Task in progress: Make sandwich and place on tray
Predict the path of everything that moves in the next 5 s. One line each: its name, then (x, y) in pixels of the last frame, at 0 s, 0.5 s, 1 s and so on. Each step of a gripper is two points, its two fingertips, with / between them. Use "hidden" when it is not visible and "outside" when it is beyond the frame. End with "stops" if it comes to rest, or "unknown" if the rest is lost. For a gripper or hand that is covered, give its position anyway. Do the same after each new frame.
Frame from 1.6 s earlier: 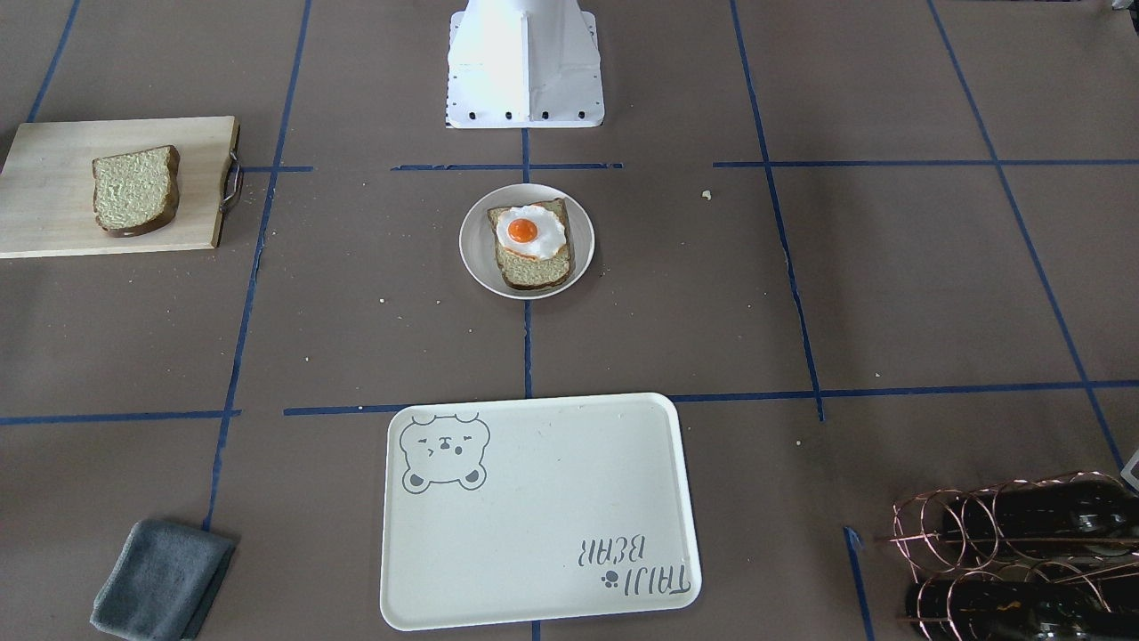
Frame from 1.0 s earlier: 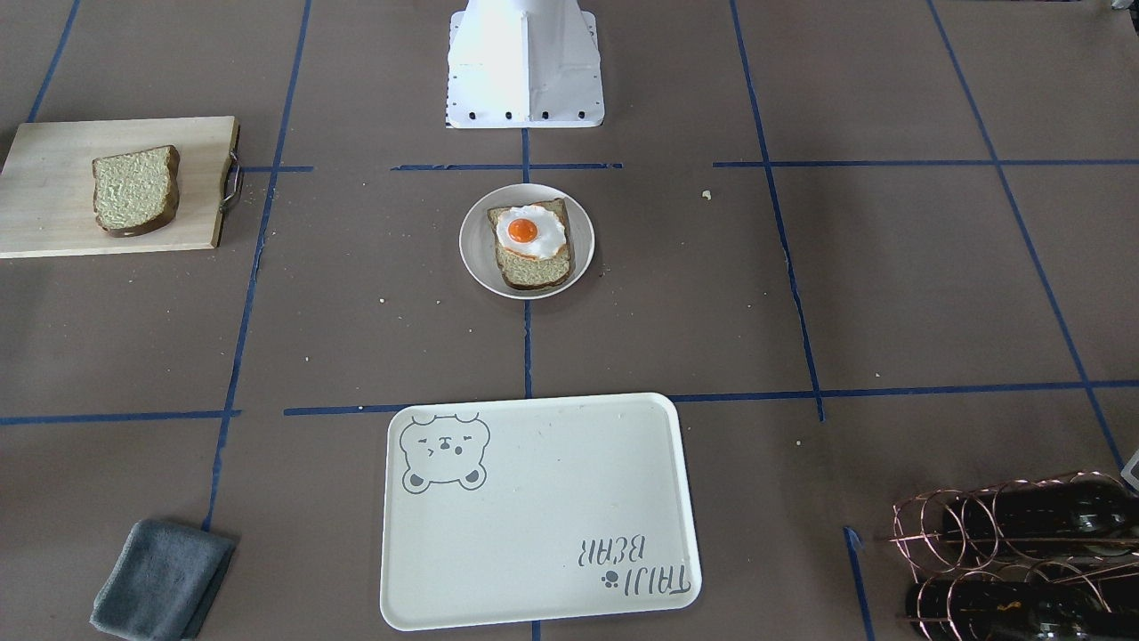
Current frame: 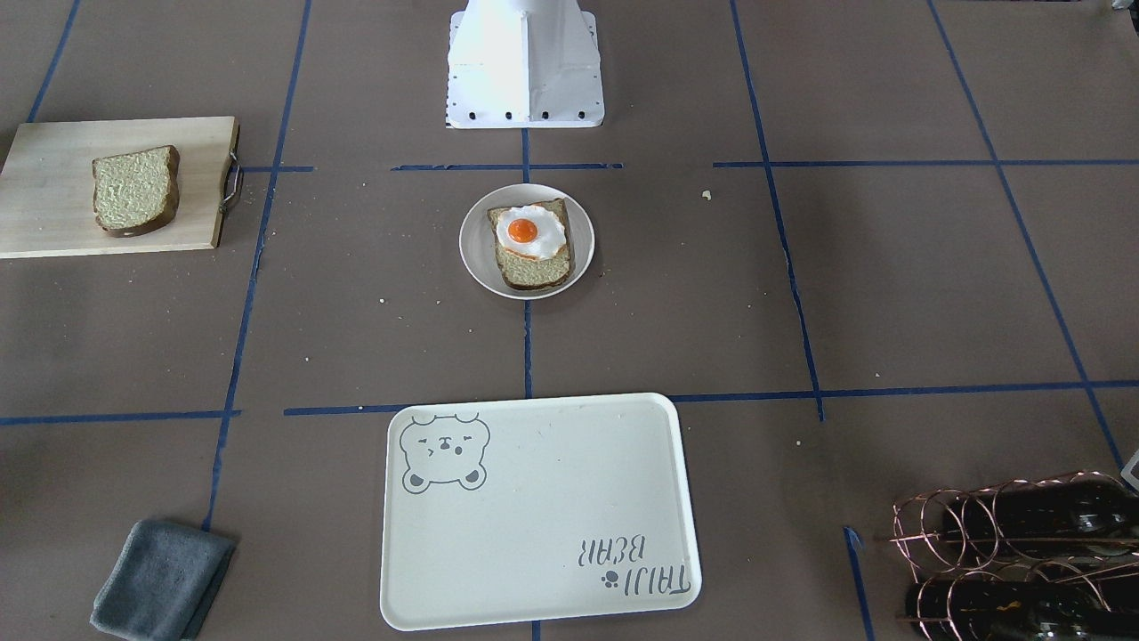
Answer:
plain bread slice: (135, 189) (135, 189) (135, 189) (135, 189) (135, 189) (135, 189) (135, 189) (135, 189) (134, 190) (160, 193) (213, 198)
robot's left gripper: outside outside/(1082, 283) (1099, 301)/(1031, 281) (1069, 297)/(1004, 277) (1060, 297)/(996, 275) stops
robot's right gripper: outside outside (14, 212)/outside (67, 187)/(10, 192) (89, 183)/(32, 189) (111, 184)/(55, 193) (122, 184)/(70, 193) (112, 190)/(87, 194) (104, 192)/(99, 193) (113, 184)/(108, 185) (123, 174)/(119, 176)

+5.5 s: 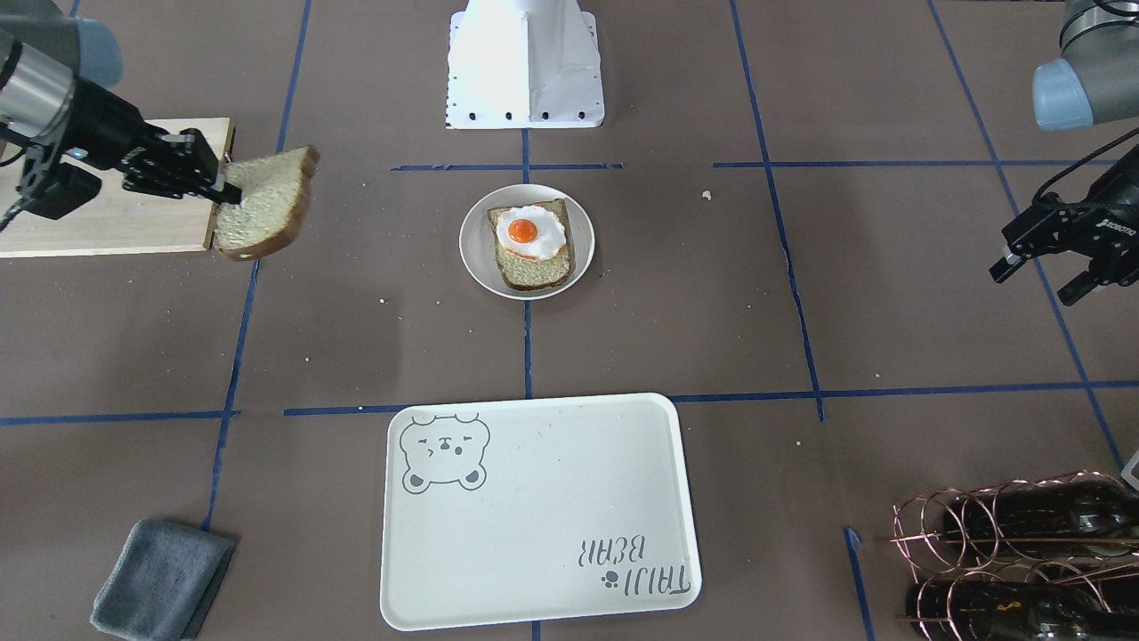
plain bread slice: (265, 203) (448, 214) (488, 222) (512, 230) (532, 237) stops
robot's left gripper: (1059, 299)/(995, 278) (1059, 300)/(995, 279) (1059, 300)/(996, 279) (1060, 301)/(996, 280) (1057, 306)/(993, 285) (971, 320)/(910, 300) (767, 303)/(712, 291) (654, 275)/(609, 268) (611, 255)/(583, 250) (598, 249)/(577, 245) (593, 250)/(577, 247)
robot's right gripper: (239, 201)/(235, 203) (425, 211)/(421, 212) (495, 229)/(491, 230) (504, 231)/(499, 231) (515, 225)/(484, 231) (486, 235)/(424, 242) (388, 264)/(318, 269) (306, 269)/(233, 278) (291, 268)/(217, 278) stops

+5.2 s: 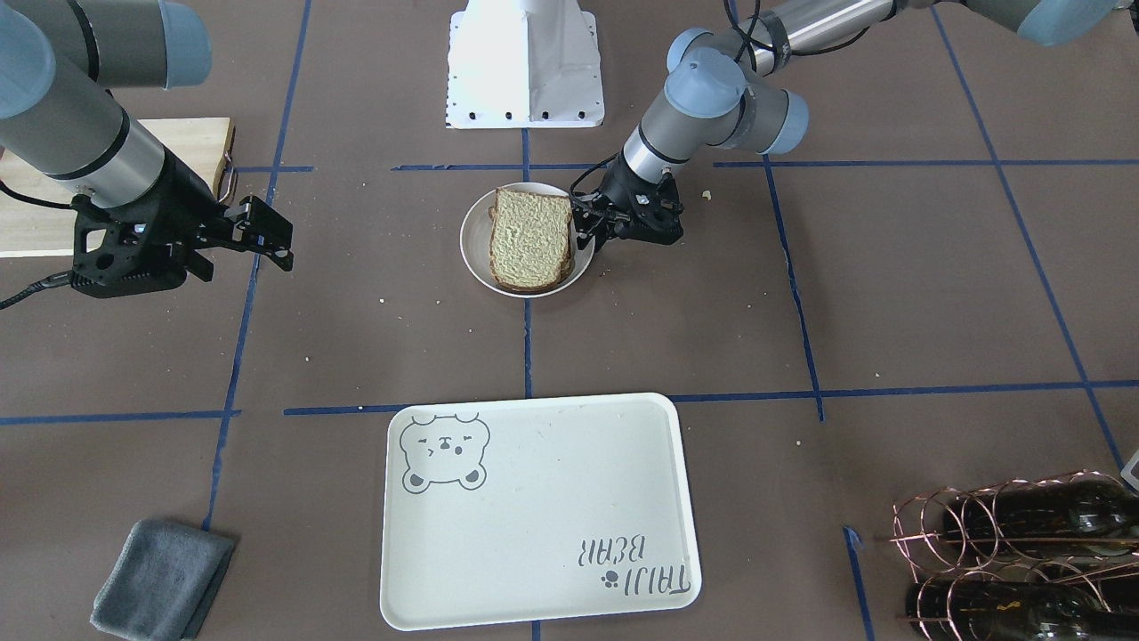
plain bread slice: (532, 239) (529, 240) (526, 242) (518, 238) (525, 292) (538, 371) (551, 449) (558, 494) (561, 522) stops
round white plate: (527, 240) (525, 241) (523, 242) (515, 237) (520, 290) (530, 367) (540, 444) (545, 490) (548, 520) stops
bread slice with fried egg: (530, 242) (528, 244) (526, 245) (518, 242) (523, 294) (532, 369) (542, 445) (547, 489) (550, 517) stops
robot's left gripper: (590, 249)/(578, 246) (589, 247)/(577, 245) (585, 246)/(580, 245) (577, 238)/(574, 238) (580, 253)/(578, 252) (582, 313)/(580, 313) (600, 397)/(597, 399) (608, 457)/(606, 459) (606, 469)/(603, 471) (623, 453)/(593, 472) (661, 415)/(613, 433)
robot's right gripper: (287, 265)/(214, 275) (287, 265)/(214, 275) (285, 265)/(213, 275) (273, 269)/(199, 278) (233, 279)/(158, 287) (157, 292)/(74, 303) (111, 299)/(25, 312) (108, 297)/(23, 310) (109, 297)/(23, 309) (108, 296)/(21, 309) (96, 298)/(9, 310)

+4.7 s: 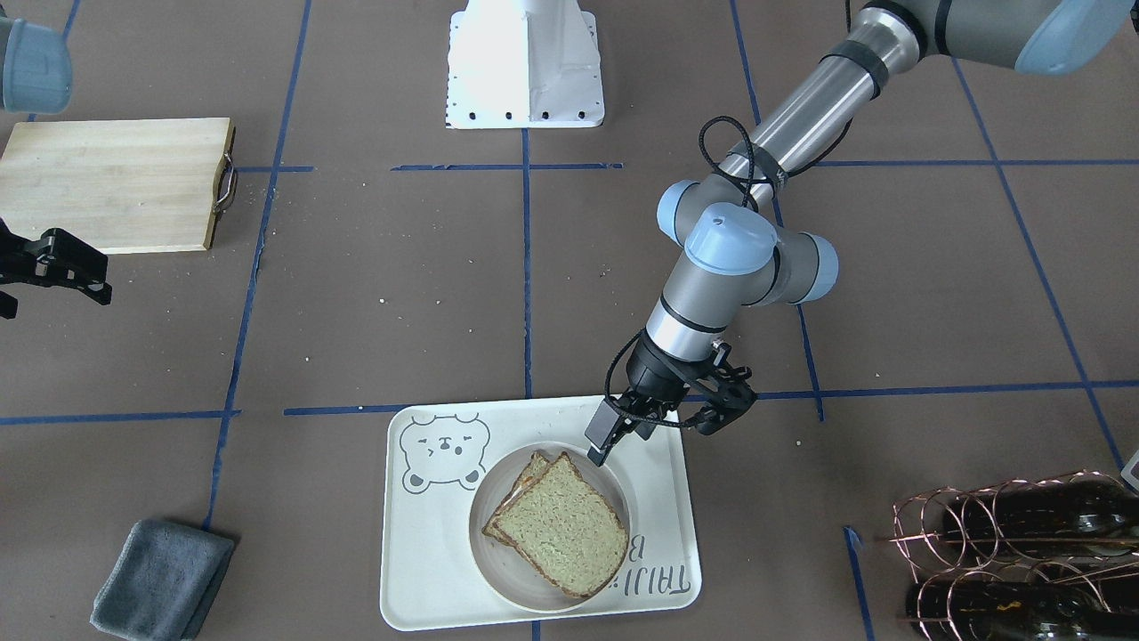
robot's left gripper: (635, 442)/(597, 463) (683, 398)/(631, 410) (821, 358)/(749, 359) (998, 364)/(906, 355) outside/(1080, 313) outside/(1119, 296) outside outside outside outside outside
robot's right gripper: (106, 297)/(19, 309) (85, 298)/outside (22, 299)/outside outside outside outside outside outside outside outside outside

